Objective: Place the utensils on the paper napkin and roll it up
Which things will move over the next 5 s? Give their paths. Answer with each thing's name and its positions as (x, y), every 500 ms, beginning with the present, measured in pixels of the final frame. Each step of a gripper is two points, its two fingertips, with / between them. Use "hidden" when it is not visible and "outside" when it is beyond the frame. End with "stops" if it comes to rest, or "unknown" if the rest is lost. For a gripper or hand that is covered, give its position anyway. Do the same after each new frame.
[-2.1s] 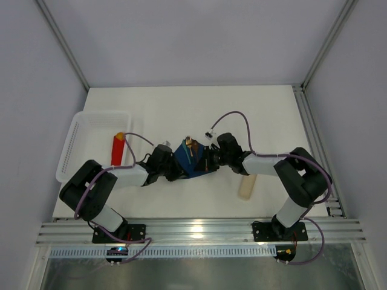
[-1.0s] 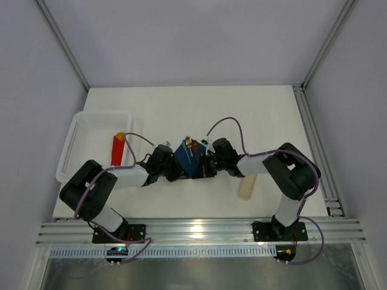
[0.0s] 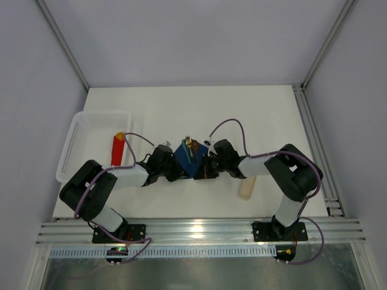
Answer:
robot's right gripper: (194, 178)/(194, 178) (196, 176)/(196, 176) (200, 175)/(200, 175) (201, 175)/(201, 175) (203, 173)/(203, 173) (204, 173)/(204, 173) (206, 173)/(206, 173) (208, 173)/(208, 173) stops

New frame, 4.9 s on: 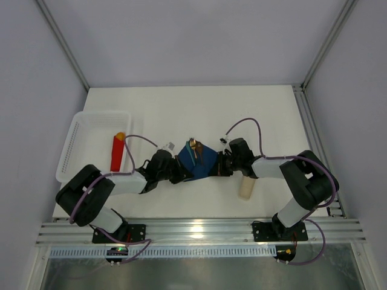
robot's left gripper: (193, 176)/(193, 175) (193, 177)/(193, 177) (190, 179)/(190, 179) (186, 180)/(186, 180) (182, 180)/(182, 180) (191, 175)/(191, 175) (197, 169)/(197, 169) stops
robot's right gripper: (209, 174)/(209, 174) (209, 174)/(209, 174) (209, 174)/(209, 174) (209, 174)/(209, 174) (209, 174)/(209, 174) (209, 174)/(209, 174) (209, 174)/(209, 174) (209, 174)/(209, 174) (210, 174)/(210, 174) (212, 175)/(212, 175) (219, 170)/(219, 170)

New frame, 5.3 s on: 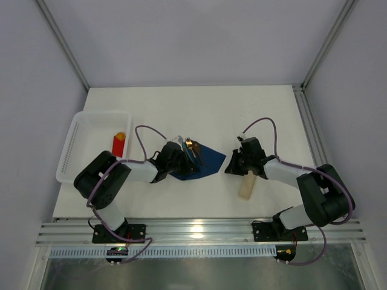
robot's right gripper: (226, 171)/(226, 171) (226, 158)/(232, 160) (223, 154)/(228, 155) (218, 154)/(223, 156) (226, 157)/(231, 158) (220, 157)/(225, 158) (216, 160)/(220, 161) (211, 158)/(216, 159) (208, 151)/(214, 153) (206, 157)/(212, 158) (212, 158)/(218, 159)

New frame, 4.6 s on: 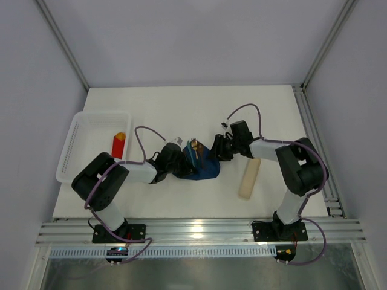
robot's left gripper: (197, 171)/(197, 171) (197, 171)/(197, 171) (197, 172)/(197, 172) (197, 172)/(197, 172) (197, 172)/(197, 172) (197, 172)/(197, 172) (196, 172)/(196, 172) (197, 173)/(197, 173) (200, 175)/(200, 175) (203, 176)/(203, 176) (204, 176)/(204, 176)
robot's right gripper: (207, 158)/(213, 159) (213, 158)/(219, 159) (215, 165)/(220, 166) (214, 163)/(219, 164) (215, 161)/(220, 163) (216, 161)/(220, 162) (220, 164)/(220, 164) stops

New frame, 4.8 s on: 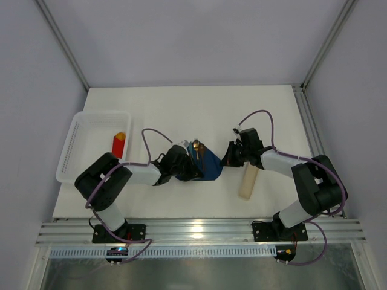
robot's right gripper: (220, 164)/(220, 164) (220, 164)/(220, 164) (220, 164)/(220, 164) (220, 164)/(220, 164) (221, 164)/(221, 164) (220, 162)/(220, 162) (220, 163)/(220, 163) (219, 161)/(219, 161) (210, 157)/(210, 157) (202, 157)/(202, 157) (198, 160)/(198, 160)

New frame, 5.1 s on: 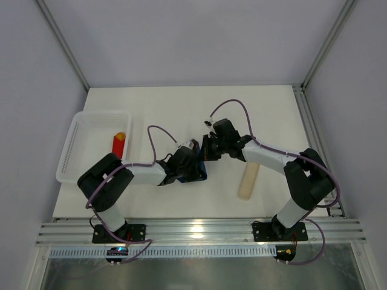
robot's left gripper: (204, 177)/(205, 177) (204, 177)/(204, 177) (204, 177)/(204, 177) (204, 177)/(204, 177) (201, 178)/(201, 178) (199, 178)/(200, 178) (193, 175)/(193, 175) (185, 176)/(185, 176) stops
robot's right gripper: (197, 160)/(197, 160) (195, 161)/(195, 161) (194, 159)/(194, 159) (194, 159)/(194, 159) (193, 159)/(193, 159) (193, 160)/(193, 160) (193, 160)/(193, 160) (190, 159)/(190, 159) (186, 162)/(186, 162) (184, 162)/(184, 162) (181, 163)/(181, 163)

